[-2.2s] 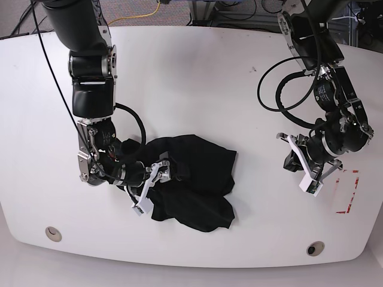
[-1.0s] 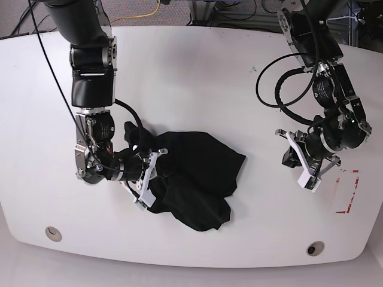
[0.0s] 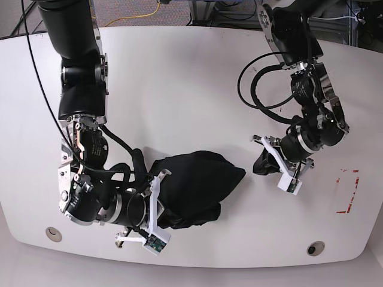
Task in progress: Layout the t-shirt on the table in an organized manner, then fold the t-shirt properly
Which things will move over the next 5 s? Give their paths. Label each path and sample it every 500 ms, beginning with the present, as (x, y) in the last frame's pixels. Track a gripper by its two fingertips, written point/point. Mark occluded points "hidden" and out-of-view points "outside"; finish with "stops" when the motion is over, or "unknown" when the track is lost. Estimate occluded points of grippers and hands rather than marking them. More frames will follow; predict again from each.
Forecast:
black t-shirt: (190, 188) (177, 203) (163, 218) (186, 216) (217, 216) (236, 209) (221, 186) (214, 175) stops
robot's left gripper: (257, 175)/(256, 175) (254, 166)/(254, 166) (285, 199)/(284, 198) (311, 219)/(310, 219) (314, 217)/(313, 217) (318, 216)/(317, 216) (305, 192)/(304, 192) (296, 170)/(295, 170) (290, 153)/(279, 152) (290, 141)/(280, 142) (274, 143)/(265, 145)
robot's right gripper: (176, 223)/(176, 224) outside outside outside outside outside (175, 259)/(174, 260) (153, 229)/(153, 230) (153, 205)/(152, 206) (153, 198)/(153, 199) (154, 198)/(153, 199)

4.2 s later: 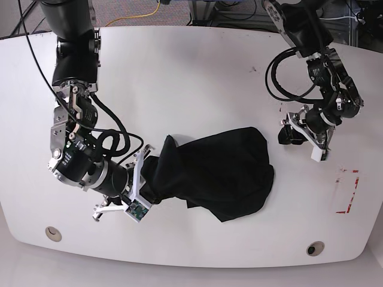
black t-shirt: (214, 173) (214, 173) (214, 173) (214, 174) (212, 174) (210, 175) (211, 189) (212, 206) (226, 239) (211, 255) (193, 256)
robot's left gripper: (292, 146)/(282, 146) (285, 139)/(276, 141) (270, 144)/(262, 146) (264, 150)/(257, 152) (260, 153)/(253, 156) (258, 157)/(258, 158) (275, 194)/(275, 194) (310, 253)/(310, 253) outside outside outside
robot's right gripper: (153, 201)/(153, 202) (154, 198)/(153, 199) (154, 198)/(153, 199) (154, 198)/(153, 199) (154, 198)/(153, 199) (140, 205)/(139, 206) (115, 218)/(114, 218) (98, 247)/(97, 248) outside outside outside

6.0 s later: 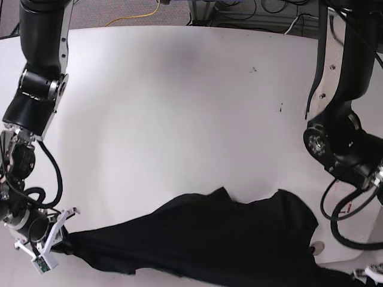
black t-shirt: (221, 239) (218, 178) (221, 148) (221, 138) (224, 134) (227, 131) (228, 128) (229, 127) (229, 127) (229, 127) (222, 128)
robot's left gripper: outside (344, 214)/(344, 214) (324, 142)/(324, 142) (318, 97)/(318, 97) (323, 87)/(323, 87) (325, 81)/(324, 81) (323, 72)/(323, 72) (323, 73)/(323, 73) (323, 74)/(323, 74) (323, 77)/(323, 76) (324, 79)/(324, 79)
robot's right gripper: (73, 250)/(73, 251) (95, 189)/(95, 190) (117, 136)/(117, 137) (124, 105)/(122, 106) (134, 86)/(107, 101) (120, 132)/(91, 145) (141, 181)/(116, 188) (160, 181)/(138, 185) (169, 178)/(148, 179) (175, 176)/(154, 178) (181, 172)/(174, 172)

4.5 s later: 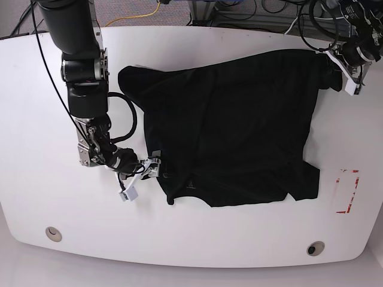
black t-shirt: (229, 127) (222, 128) (216, 130) (202, 120) (196, 108) stops
robot's left gripper: (323, 77)/(323, 76) (324, 79)/(324, 79) (323, 94)/(323, 94) (307, 122)/(307, 122) (312, 130)/(311, 130) (320, 134)/(320, 134) (320, 133)/(320, 133) stops
robot's right gripper: (175, 176)/(154, 178) (181, 172)/(174, 172) (152, 168)/(151, 168) (124, 136)/(123, 136) (117, 105)/(116, 105) (125, 112)/(100, 117) (107, 135)/(80, 142) (113, 166)/(88, 167) (133, 171)/(109, 171) (158, 174)/(133, 175) (180, 169)/(155, 175)

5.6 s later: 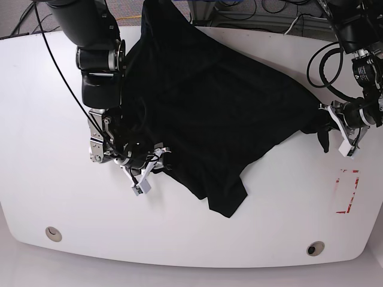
black t-shirt: (199, 108) (199, 108) (199, 108) (198, 109) (197, 109) (198, 110) (203, 128) (208, 170) (203, 223) (192, 250) (187, 244)
robot's left gripper: (319, 131)/(319, 131) (319, 131)/(319, 131) (319, 131)/(319, 131) (319, 131)/(319, 131) (319, 131)/(319, 131) (319, 131)/(319, 131) (324, 162)/(323, 162) (337, 222)/(337, 221) outside outside outside
robot's right gripper: (174, 168)/(162, 171) (168, 166)/(167, 166) (170, 166)/(160, 169) (159, 169)/(148, 171) (168, 168)/(157, 170) (166, 167)/(165, 167) (151, 188)/(149, 188) (113, 228)/(112, 229) (81, 286)/(79, 286) outside outside

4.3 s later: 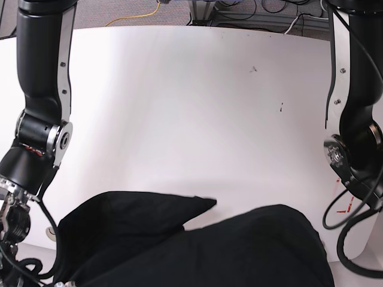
black t-shirt: (194, 248) (189, 252) (182, 223) (174, 183) (162, 165) (159, 162) stops
robot's left gripper: outside outside outside (334, 221)/(334, 221) (328, 153)/(328, 153) (326, 131)/(326, 131) (313, 153)/(303, 151) (303, 154)/(292, 157) (292, 161)/(282, 166) (288, 167)/(278, 172) (281, 165)/(270, 172)
robot's right gripper: outside outside (60, 281)/(58, 282) (66, 202)/(65, 202) (81, 140)/(80, 141) (87, 115)/(85, 116) (88, 115)/(87, 116) (91, 119)/(90, 120) (91, 119)/(90, 120) stops

